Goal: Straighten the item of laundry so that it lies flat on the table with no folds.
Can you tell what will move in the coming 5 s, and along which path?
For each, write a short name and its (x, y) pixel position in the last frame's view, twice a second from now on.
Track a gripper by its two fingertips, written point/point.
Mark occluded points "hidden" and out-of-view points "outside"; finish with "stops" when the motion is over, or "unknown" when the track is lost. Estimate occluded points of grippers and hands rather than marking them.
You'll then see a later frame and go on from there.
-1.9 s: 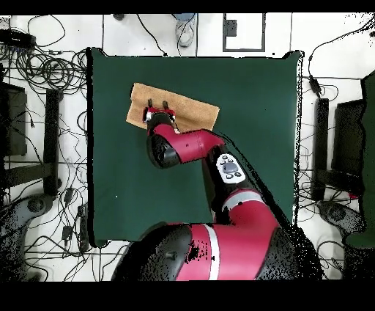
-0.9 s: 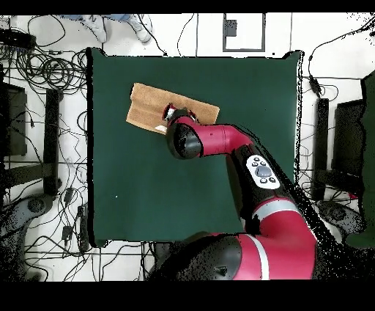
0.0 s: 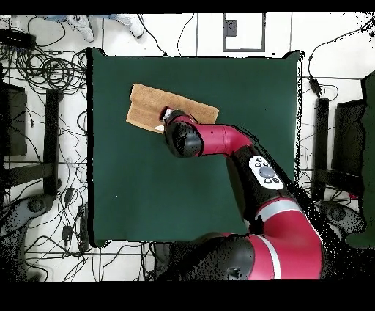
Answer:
gripper: (169, 108)/(179, 112) (163, 117)/(172, 122) (154, 122)/(164, 126) (147, 119)/(158, 122) (147, 119)/(158, 122) (148, 119)/(158, 122) (151, 112)/(161, 116) (152, 110)/(161, 116) (155, 107)/(161, 116) stops

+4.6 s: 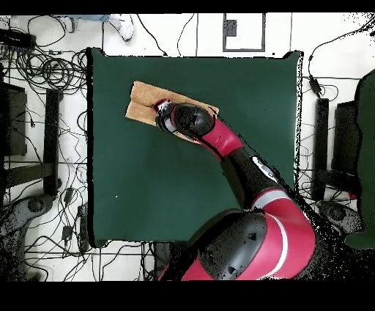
tan towel: (171, 111) (171, 111) (170, 112) (165, 120) (163, 123) stops
gripper: (155, 107)/(161, 116) (156, 106)/(160, 116) (151, 113)/(155, 122) (143, 124)/(148, 134) (134, 141)/(138, 150) (130, 143)/(134, 153) (126, 144)/(133, 152) (131, 138)/(139, 146) (143, 132)/(150, 140) (148, 131)/(156, 138) (150, 130)/(157, 138)

